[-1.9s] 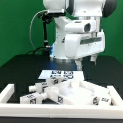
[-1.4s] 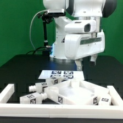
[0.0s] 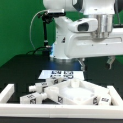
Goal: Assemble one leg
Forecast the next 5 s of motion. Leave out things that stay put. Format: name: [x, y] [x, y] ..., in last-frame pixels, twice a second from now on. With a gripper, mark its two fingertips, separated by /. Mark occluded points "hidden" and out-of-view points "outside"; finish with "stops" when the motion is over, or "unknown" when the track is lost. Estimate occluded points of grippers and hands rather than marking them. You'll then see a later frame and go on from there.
white table leg with tags: [105, 101] [105, 101] [105, 101] [105, 101] [105, 101] [105, 101] [105, 101] [105, 101] [105, 101] [100, 100] [101, 90]
white square tabletop: [76, 93] [76, 93] [76, 93] [76, 93] [76, 93] [76, 93] [75, 93] [75, 93] [75, 93] [66, 91] [66, 91]
white table leg with tags: [33, 99] [33, 99] [33, 99] [33, 99] [33, 99] [33, 99] [33, 99] [33, 99] [33, 99] [30, 100] [30, 100]
white table leg with tags: [42, 88] [42, 88] [42, 88] [42, 88] [42, 88] [41, 88] [41, 88] [41, 88] [41, 88] [40, 86] [40, 86]
white table leg with tags: [54, 81] [54, 81] [54, 81] [54, 81] [54, 81] [54, 81] [54, 81] [54, 81] [54, 81] [49, 79] [43, 79]
gripper: [87, 71]/[106, 70] [89, 76]/[110, 74] [95, 89]/[117, 89] [95, 91]/[117, 91] [95, 96]/[117, 97] [96, 100]/[119, 101] [91, 102]/[113, 103] [91, 103]/[113, 103] [89, 105]/[111, 105] [96, 105]/[105, 105] [97, 96]/[107, 95]

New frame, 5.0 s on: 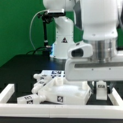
white table leg with tags: [101, 90] [107, 79] [105, 75] [103, 71] [96, 73] [92, 75] [92, 76] stops
white table leg with tags: [40, 86] [40, 86] [40, 86] [40, 86] [40, 86] [40, 86] [40, 86] [40, 86] [40, 86] [40, 86] [37, 85]
gripper: [97, 96]/[107, 95] [102, 82]/[112, 82] [101, 79]/[111, 79] [100, 73]/[108, 73] [97, 73]/[105, 73] [90, 78]/[96, 78] [87, 78]/[98, 78] [77, 72]/[93, 70] [73, 74]/[88, 72] [65, 82]/[76, 77] [69, 83]/[76, 78]

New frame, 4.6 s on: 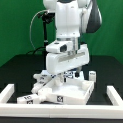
white square tabletop: [67, 91] [66, 91] [66, 91] [67, 91] [74, 93] [82, 95] [85, 96] [86, 96] [86, 96] [88, 96] [88, 96]
white table leg with tags: [40, 86] [36, 85] [32, 85] [28, 84] [23, 82] [18, 81] [16, 81] stops
gripper: [64, 82]/[76, 78] [71, 84]/[77, 79] [73, 84]/[77, 81] [77, 83]/[77, 82] [84, 83]/[84, 82] [82, 85]/[82, 84] [83, 87]/[83, 87] [83, 87]/[83, 87] [86, 87]/[85, 87] [87, 87]/[87, 87] [87, 87]/[87, 82]

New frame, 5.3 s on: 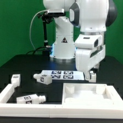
white table leg with tags: [92, 77] [92, 77] [92, 77] [92, 77] [92, 77] [92, 77] [92, 77] [92, 77] [95, 74] [100, 70] [103, 68]
gripper: [89, 80]/[93, 74] [89, 77]/[101, 73] [89, 75]/[105, 74] [90, 74]/[105, 73] [88, 73]/[104, 72] [87, 72]/[103, 71] [87, 74]/[103, 74] [86, 77]/[101, 76] [92, 75]/[99, 74] [98, 67]/[106, 66] [98, 66]/[105, 65]

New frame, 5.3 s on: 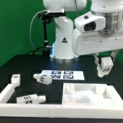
white table leg with tags: [105, 67] [106, 75] [106, 80] [110, 83] [110, 87] [109, 86] [109, 88] [109, 91] stops
gripper: [100, 63]/[109, 62] [100, 70]/[109, 68] [99, 74]/[108, 73] [105, 77]/[114, 76] [104, 81]/[113, 80] [104, 78]/[113, 77] [103, 82]/[112, 81] [104, 85]/[112, 84] [102, 86]/[114, 84] [98, 82]/[120, 78] [98, 86]/[120, 82]

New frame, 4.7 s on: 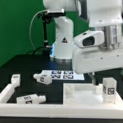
gripper: [98, 85]/[120, 81] [102, 86]/[116, 83] [104, 85]/[114, 84] [105, 84]/[114, 85] [105, 84]/[113, 86] [105, 83]/[114, 87] [100, 83]/[122, 85] [100, 87]/[121, 85] [104, 88]/[117, 86] [105, 87]/[115, 87] [105, 86]/[113, 89]

